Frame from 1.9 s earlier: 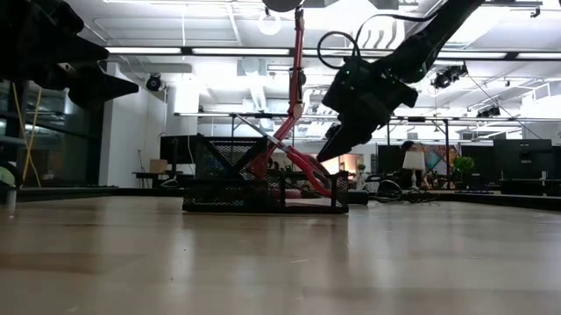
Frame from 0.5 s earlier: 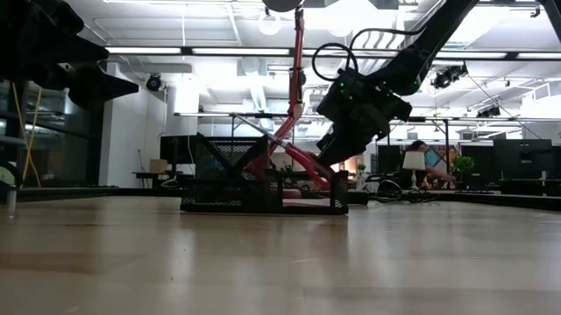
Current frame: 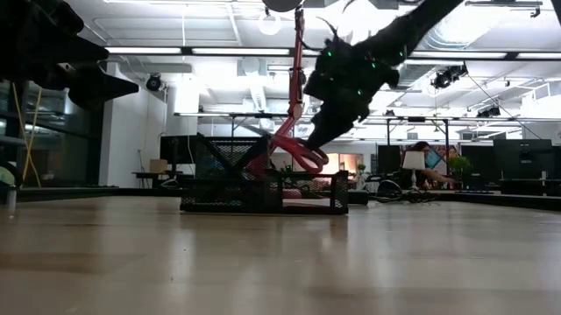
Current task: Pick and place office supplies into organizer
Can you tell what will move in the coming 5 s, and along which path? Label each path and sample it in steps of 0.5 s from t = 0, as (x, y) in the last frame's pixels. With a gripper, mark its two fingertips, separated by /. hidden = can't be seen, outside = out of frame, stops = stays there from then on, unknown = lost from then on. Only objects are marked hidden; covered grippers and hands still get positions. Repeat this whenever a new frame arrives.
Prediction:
red-handled scissors: (289, 147) (290, 128) (291, 109) (289, 97) (284, 102) (273, 114) (255, 115) (246, 119) (242, 116) (238, 111) (237, 110)
black mesh desk organizer: (256, 180) (256, 180) (256, 180) (256, 180) (256, 180) (253, 180) (244, 180) (238, 179) stops
robot's left gripper: (137, 87)/(114, 62) (137, 87)/(114, 61) (137, 87)/(114, 62) (137, 87)/(114, 62) (137, 87)/(114, 62) (137, 87)/(114, 62) (137, 87)/(114, 62) (137, 87)/(114, 62) (137, 87)/(114, 62) (141, 78)/(126, 82) (139, 69)/(116, 43)
robot's right gripper: (303, 151)/(303, 151) (311, 124)/(311, 124) (314, 90)/(313, 90) (309, 75)/(309, 75) (296, 82)/(295, 81) (284, 91)/(283, 90) (260, 91)/(259, 90) (254, 100)/(253, 98) (248, 90)/(247, 88) (241, 86)/(240, 85) (240, 85)/(240, 84)

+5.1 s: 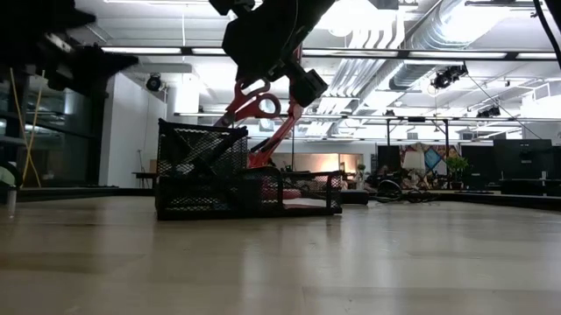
red-handled scissors: (237, 110) (237, 109) (237, 108) (237, 106) (233, 103) (230, 100) (230, 99) (231, 96) (235, 90) (231, 90) (221, 67)
black mesh desk organizer: (237, 179) (237, 179) (237, 179) (236, 179) (231, 180) (226, 180) (224, 179) (221, 179) stops
robot's left gripper: (137, 59)/(103, 27) (144, 90)/(140, 61) (156, 89)/(148, 52) (184, 98)/(189, 72) (218, 108)/(235, 91) (225, 98)/(235, 86) (235, 99)/(242, 88) (240, 89)/(241, 88) (241, 84)/(242, 83) (240, 86)/(241, 84) (225, 58)/(226, 57)
robot's right gripper: (241, 85)/(239, 84) (240, 84)/(239, 83) (240, 83)/(239, 83) (241, 79)/(240, 78) (238, 73)/(237, 72) (233, 69)/(232, 68) (231, 67)/(230, 67) (237, 67)/(235, 64) (244, 56)/(240, 50) (257, 1)/outside (309, 20)/(309, 16)

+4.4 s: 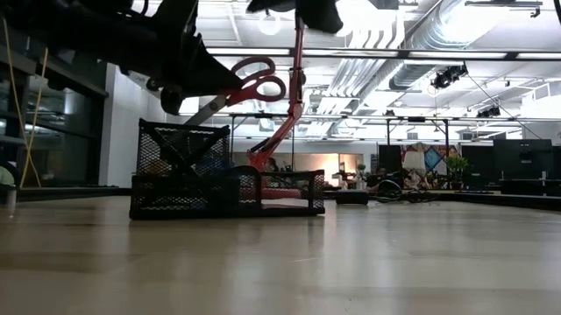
red-handled scissors: (233, 94) (223, 71) (213, 48) (203, 25) (223, 73) (232, 112) (236, 122) (242, 126) (244, 127) (247, 128) (251, 131)
robot's left gripper: (240, 87)/(241, 86) (231, 62)/(232, 60) (212, 46)/(212, 44) (208, 11)/(208, 10) (233, 60)/(233, 59) (235, 104)/(236, 102) (230, 118)/(239, 111) (227, 128)/(234, 124) (230, 121)/(235, 117) (237, 80)/(239, 73) (234, 99)/(238, 94)
robot's right gripper: (247, 11)/(243, 2) (300, 5)/(300, 1) (338, 56)/(338, 53) (362, 49)/(362, 47) (362, 52)/(362, 52) (365, 53)/(365, 52) (366, 54)/(366, 53) (366, 54)/(365, 53) (365, 64)/(364, 66) (348, 90)/(352, 102) (334, 116)/(346, 143)

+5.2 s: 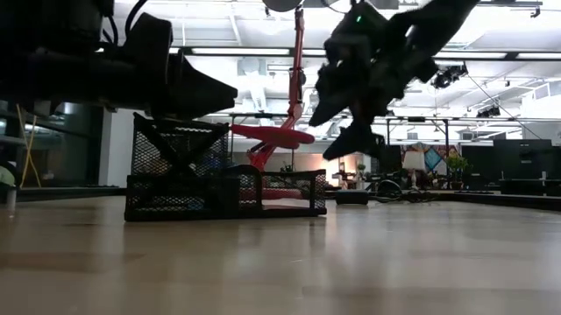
red-handled scissors: (252, 132) (254, 128) (252, 125) (254, 106) (273, 48) (278, 20) (282, 82) (269, 65) (255, 50) (251, 45) (263, 53)
black mesh desk organizer: (215, 179) (215, 179) (214, 179) (214, 179) (214, 179) (214, 179) (214, 179) (214, 179) (214, 179) (230, 179) (270, 180)
robot's left gripper: (234, 101)/(238, 95) (234, 108)/(238, 102) (233, 107)/(237, 102) (237, 69)/(239, 60) outside outside outside (119, 36)/(113, 24) (118, 108)/(116, 96) (136, 168)/(142, 162) (178, 167)/(185, 160)
robot's right gripper: (309, 126)/(321, 157) (289, 105)/(295, 141) (293, 119)/(294, 122) (291, 114)/(292, 115) (320, 48)/(320, 49) outside (316, 53)/(316, 54) (307, 36)/(307, 37) (300, 32)/(300, 32) (290, 24)/(290, 25) (308, 42)/(307, 43)

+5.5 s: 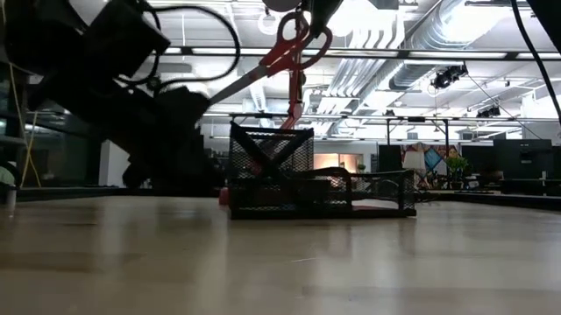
red-handled scissors: (276, 61) (289, 48) (317, 79) (325, 74) (331, 67) (330, 81) (321, 97) (308, 106) (295, 115) (290, 121) (290, 125)
robot's left gripper: (217, 185)/(226, 180) (189, 194)/(199, 193) (176, 127)/(184, 123) (167, 121)/(175, 116) (166, 122)/(174, 117) (166, 122)/(174, 118) (165, 124)/(173, 119) (164, 125)/(172, 121) (163, 126)/(171, 123) (163, 128)/(170, 124) (179, 113)/(183, 109)
robot's right gripper: (314, 36)/(314, 37) (322, 16)/(322, 16) (358, 52)/(357, 53) (363, 52)/(363, 52) (376, 30)/(376, 30) (368, 48)/(368, 48) (363, 62)/(362, 62) (347, 63)/(346, 63) (323, 77)/(321, 77) (317, 64)/(303, 62) outside

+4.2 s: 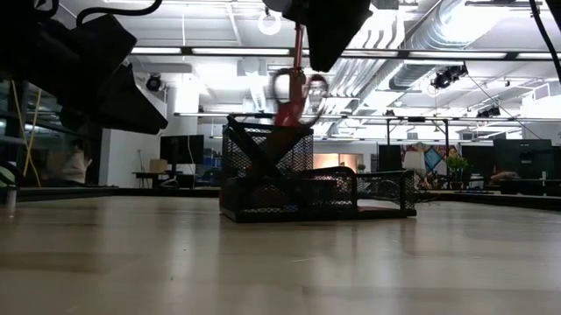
red-handled scissors: (289, 118) (290, 123) (291, 127) stops
robot's left gripper: (163, 127)/(171, 123) (164, 127)/(171, 123) (186, 99)/(187, 91) (216, 81)/(216, 73) (202, 95)/(199, 89) (169, 86)/(165, 80) (152, 72)/(146, 64) (138, 64)/(133, 56) stops
robot's right gripper: (323, 71)/(316, 72) (313, 37)/(303, 37) (255, 15)/(240, 34) (355, 33)/(327, 53) (492, 21)/(451, 40) (490, 39)/(460, 53) (537, 12)/(500, 27) (525, 15)/(493, 28) (509, 10)/(481, 22) (460, 56)/(447, 64) (448, 91)/(440, 93)

